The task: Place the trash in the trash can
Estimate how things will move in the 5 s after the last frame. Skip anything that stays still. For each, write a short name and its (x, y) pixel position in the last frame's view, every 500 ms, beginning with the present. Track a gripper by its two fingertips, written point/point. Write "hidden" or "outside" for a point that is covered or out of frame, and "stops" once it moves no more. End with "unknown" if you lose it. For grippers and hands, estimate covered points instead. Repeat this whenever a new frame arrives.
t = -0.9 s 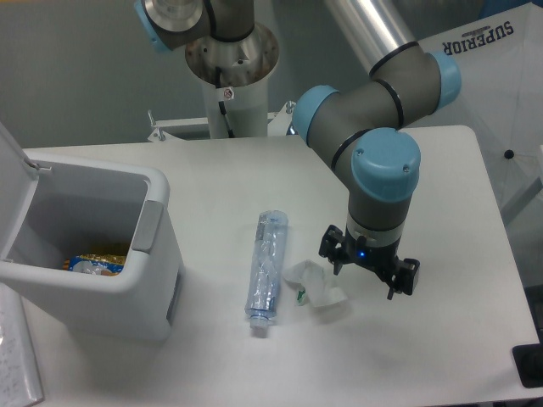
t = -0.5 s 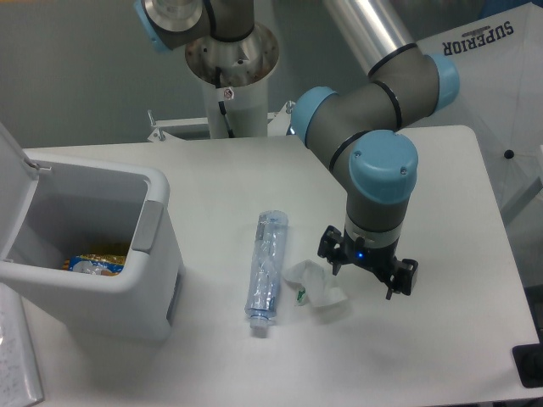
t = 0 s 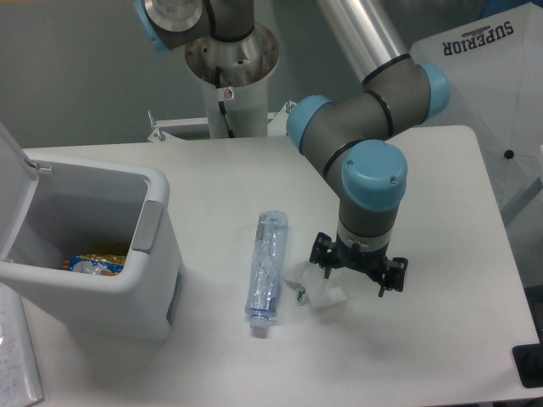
crumpled white plastic wrapper: (317, 286) (317, 286) (319, 287) (325, 291) (326, 292) (325, 291) (290, 281) (193, 235) (106, 223) (103, 251) hidden
gripper: (381, 292)/(331, 276) (357, 291)/(308, 280) (352, 288)/(306, 277) (332, 289)/(317, 285) (326, 290)/(326, 290) (323, 285)/(323, 285) (278, 263)/(278, 263) (191, 214)/(191, 214) (96, 197)/(95, 197) (112, 206)/(51, 168) (153, 216)/(91, 181)

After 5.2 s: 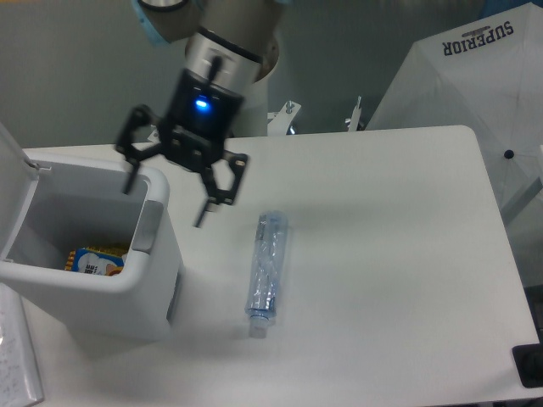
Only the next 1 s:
gripper: (197, 223)/(133, 194) (307, 264)/(247, 245) (369, 269)/(313, 256)

